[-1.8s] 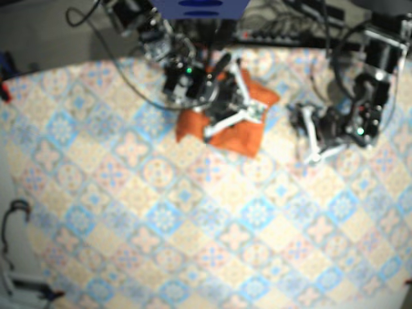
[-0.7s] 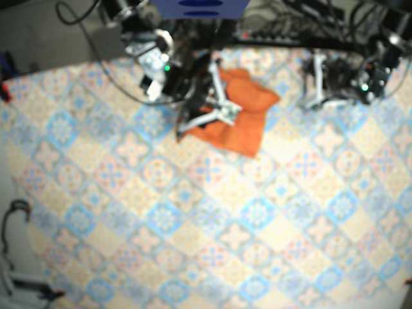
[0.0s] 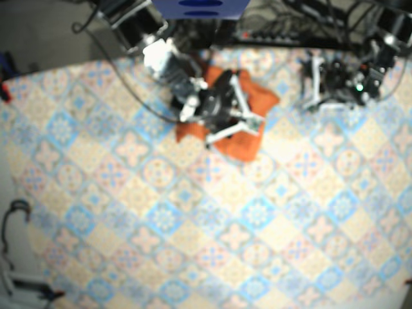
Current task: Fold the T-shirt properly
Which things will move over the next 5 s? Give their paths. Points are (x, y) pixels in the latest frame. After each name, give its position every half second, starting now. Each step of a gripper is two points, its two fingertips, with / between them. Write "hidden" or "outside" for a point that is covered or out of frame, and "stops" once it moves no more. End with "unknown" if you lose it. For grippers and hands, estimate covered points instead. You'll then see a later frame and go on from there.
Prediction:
orange T-shirt: (227, 113) (227, 113) (227, 113) (227, 113) (227, 113) (227, 113) (227, 113) (227, 113) (225, 111) (221, 105) (222, 108)
robot's left gripper: (316, 80)/(304, 66) (315, 80)/(303, 66) (294, 66)/(286, 49) (295, 65)/(287, 48) (288, 71)/(284, 63) (285, 77)/(281, 69) (283, 95)/(279, 87) (284, 84)/(281, 77) (273, 81)/(270, 73) (257, 80)/(254, 72) (256, 83)/(253, 75)
robot's right gripper: (244, 106)/(238, 119) (262, 112)/(257, 124) (211, 156)/(201, 167) (183, 153)/(179, 157) (179, 144)/(175, 148) (180, 141)/(176, 145) (181, 136)/(177, 139) stops

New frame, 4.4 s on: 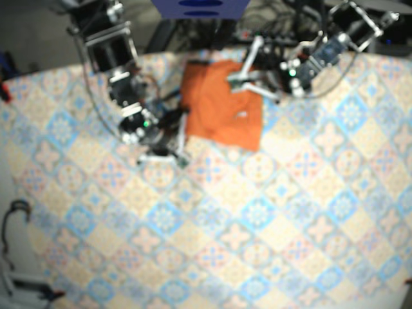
orange T-shirt: (221, 104) (222, 107) (223, 110) (223, 111) (223, 116) (224, 118) (225, 120) stops
robot's left gripper: (253, 68)/(250, 60) (255, 80)/(252, 72) (262, 85)/(259, 78) (265, 101)/(262, 93) (259, 114)/(255, 107) (256, 131)/(252, 123) (255, 134)/(251, 126) (254, 139)/(250, 132) (244, 140)/(240, 133) (250, 140)/(245, 133) (266, 155)/(261, 148)
robot's right gripper: (181, 134)/(178, 137) (181, 134)/(178, 137) (182, 131)/(179, 135) (184, 128)/(181, 131) (182, 117)/(179, 121) (183, 109)/(181, 113) (185, 104)/(184, 108) (186, 102)/(185, 106) (194, 94)/(192, 98) (189, 97)/(187, 102) (169, 111)/(167, 116)

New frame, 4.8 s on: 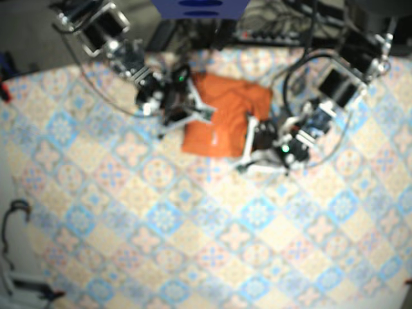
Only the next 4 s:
robot's left gripper: (254, 141)/(250, 133) (287, 170)/(282, 163) (366, 146)/(359, 139) (404, 55)/(398, 49) outside (328, 18)/(322, 15) (269, 41)/(262, 38) (261, 52)/(254, 52) (255, 54)/(248, 54)
robot's right gripper: (180, 104)/(178, 108) (139, 130)/(135, 134) (46, 94)/(42, 97) (17, 30)/(12, 33) outside outside outside (160, 17)/(156, 15) (164, 21)/(160, 19)

